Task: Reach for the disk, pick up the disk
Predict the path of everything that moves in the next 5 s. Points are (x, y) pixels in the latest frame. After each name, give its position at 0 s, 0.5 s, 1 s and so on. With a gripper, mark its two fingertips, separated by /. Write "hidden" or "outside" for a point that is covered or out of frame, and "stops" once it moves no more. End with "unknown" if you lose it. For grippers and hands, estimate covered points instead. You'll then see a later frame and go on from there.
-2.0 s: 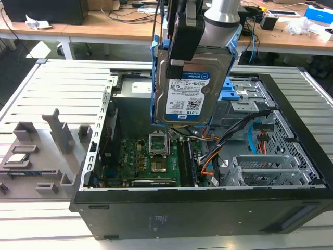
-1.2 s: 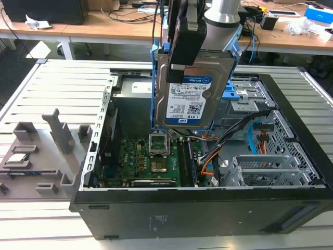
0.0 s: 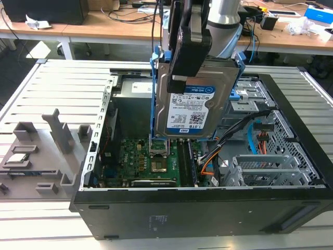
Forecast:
hard disk in blue caddy: (192, 97) (193, 101) (194, 105) (194, 109) (195, 112) (197, 118) (199, 124) (201, 128) (207, 129) (214, 129) (226, 129)
black two-finger gripper: (176, 92)/(176, 86) (176, 96)/(176, 90) (177, 101)/(177, 94) (177, 105)/(177, 98) (178, 109)/(178, 101) (179, 116)/(179, 108) (180, 122)/(179, 114) (181, 127)/(180, 118) (187, 127)/(186, 119) (195, 128)/(194, 119) (207, 128)/(206, 119)

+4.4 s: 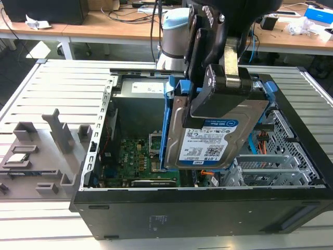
hard disk in blue caddy: (212, 129) (223, 129) (234, 129) (245, 129) (257, 129) (268, 129) (279, 129) (290, 129) (304, 129) (319, 129) (330, 129)
black two-finger gripper: (193, 128)/(191, 119) (205, 128)/(203, 119) (217, 128)/(215, 119) (229, 128)/(227, 119) (242, 128)/(240, 119) (256, 128)/(253, 119) (270, 128)/(267, 119) (283, 128)/(280, 119) (300, 128)/(295, 119) (318, 128)/(313, 119) (330, 128)/(326, 119)

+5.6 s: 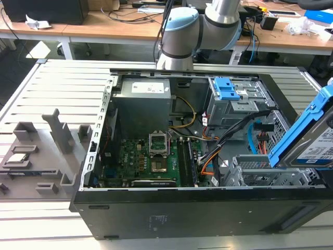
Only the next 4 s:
hard disk in blue caddy: (332, 129) (331, 129) (329, 129) (324, 129) (321, 130) (319, 131) (315, 133) (309, 134) (302, 131)
black two-finger gripper: (332, 128)/(332, 119) (331, 128)/(328, 119) (328, 128)/(324, 119) (324, 128)/(319, 120) (320, 129)/(315, 120) (317, 131)/(313, 122) (313, 133)/(308, 124) (306, 134)/(302, 125) (298, 131)/(294, 122)

